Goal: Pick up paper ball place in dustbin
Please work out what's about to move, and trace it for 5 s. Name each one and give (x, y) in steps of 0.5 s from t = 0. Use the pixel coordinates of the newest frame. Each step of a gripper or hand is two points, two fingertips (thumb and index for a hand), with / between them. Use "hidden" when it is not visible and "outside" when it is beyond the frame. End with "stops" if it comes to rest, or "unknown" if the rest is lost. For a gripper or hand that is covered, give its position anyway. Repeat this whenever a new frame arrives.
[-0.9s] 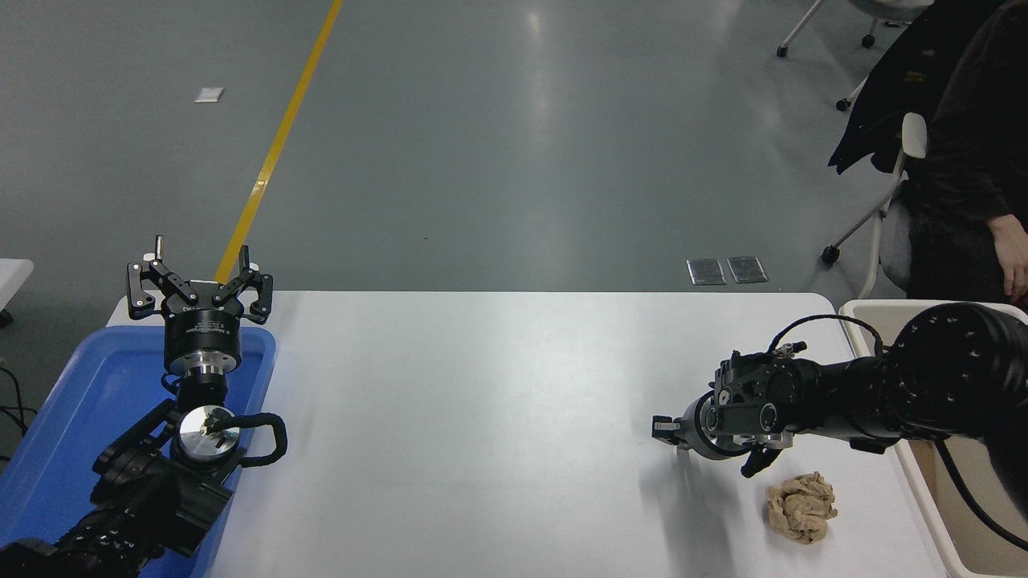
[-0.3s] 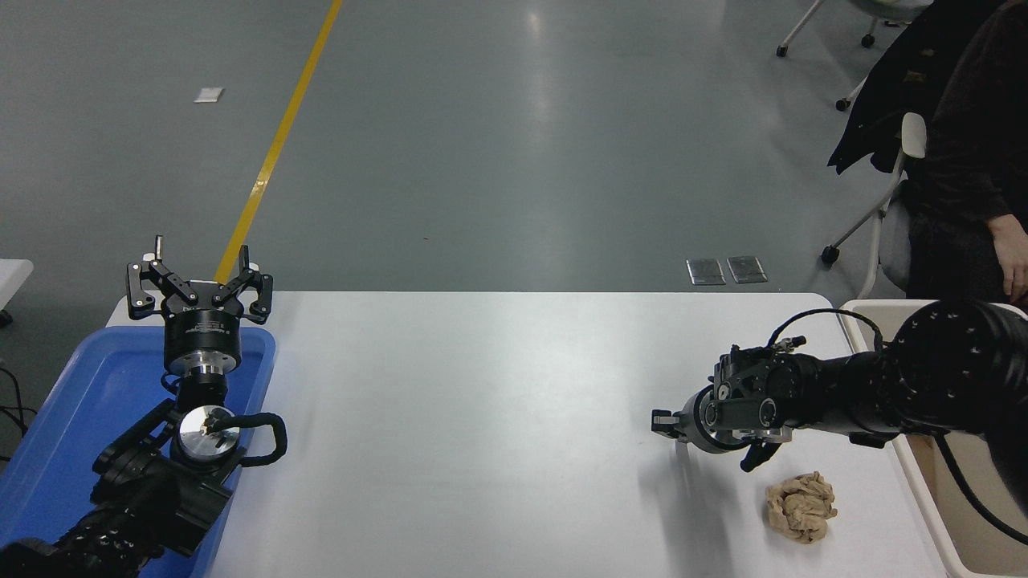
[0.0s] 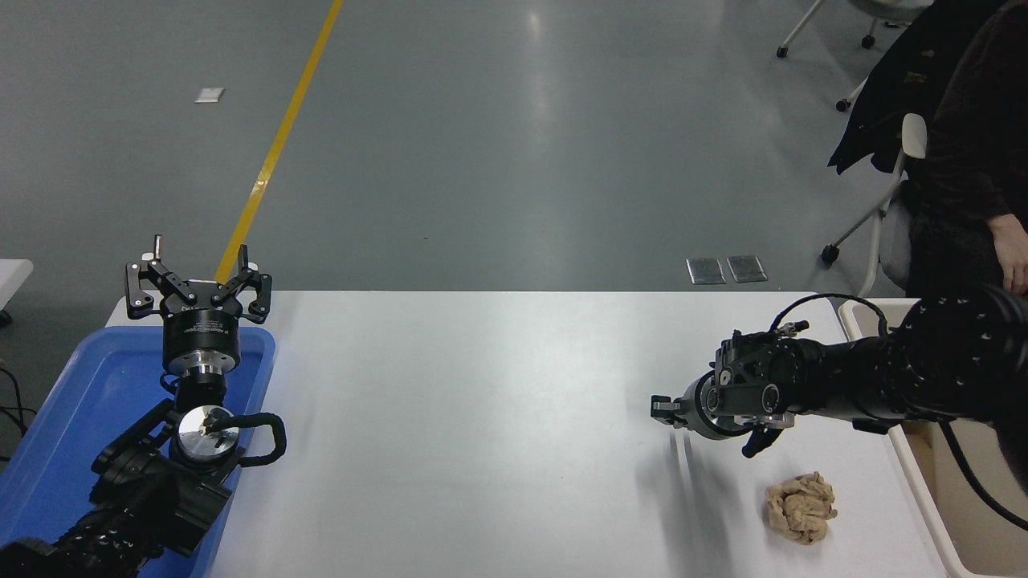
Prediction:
crumpled brown paper ball: (802, 507) (802, 507) (802, 507) (802, 507) (802, 507) (802, 507) (800, 510) (796, 514) (806, 497) (870, 375) (949, 291)
silver foil bag: hidden hidden hidden hidden hidden hidden hidden hidden hidden (949, 517) (1011, 335)
left hand: (1025, 283)/(1017, 299) outside outside (1022, 281)/(1012, 299) (972, 284)/(961, 302) (949, 285)/(938, 302) (957, 291)/(945, 306) (939, 302)/(928, 316) (929, 307)/(917, 321) outside outside
right hand: outside outside outside outside (973, 291)/(965, 302) (955, 294)/(947, 304) outside outside outside (932, 487)/(944, 493) outside
robot's right gripper: (660, 407)/(722, 417) (713, 334)/(786, 350) (801, 344)/(886, 360) (882, 424)/(976, 433) (844, 482)/(927, 500) (808, 488)/(883, 505) (785, 496)/(857, 514) (787, 504)/(821, 514) (808, 493)/(808, 493) (865, 375)/(865, 375) (952, 279)/(952, 279)

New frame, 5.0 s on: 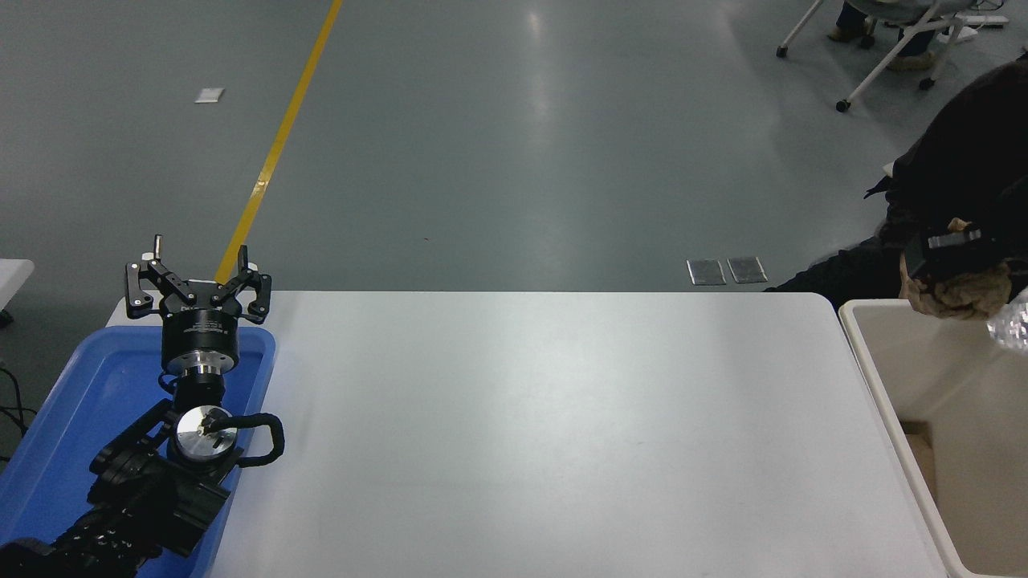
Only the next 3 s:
crumpled brown paper ball: (954, 286) hidden hidden (996, 417) (978, 434) (927, 438) hidden
silver foil bag: (1015, 323) (937, 277) (907, 264) (906, 269) (907, 270) (909, 267) (922, 265)
robot's right gripper: (956, 277)/(956, 277) outside outside outside (960, 421)/outside (962, 420)/outside (888, 385)/(964, 413)

